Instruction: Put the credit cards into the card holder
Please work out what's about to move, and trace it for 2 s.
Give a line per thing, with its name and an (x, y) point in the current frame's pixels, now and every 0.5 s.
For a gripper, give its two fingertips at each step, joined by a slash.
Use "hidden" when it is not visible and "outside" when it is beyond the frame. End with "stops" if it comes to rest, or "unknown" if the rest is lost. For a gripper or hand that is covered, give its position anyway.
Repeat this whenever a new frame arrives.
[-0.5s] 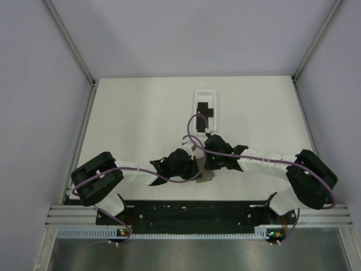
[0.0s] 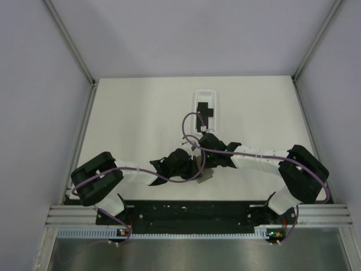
robot's left gripper: (201, 175)/(201, 175) (201, 175)/(201, 175) (196, 175)/(196, 175) (170, 157)/(187, 159) (145, 163)/(165, 162)
robot's right gripper: (202, 166)/(204, 166) (202, 167)/(203, 167) (203, 169)/(209, 168) (209, 160)/(224, 159) (221, 167)/(238, 168)

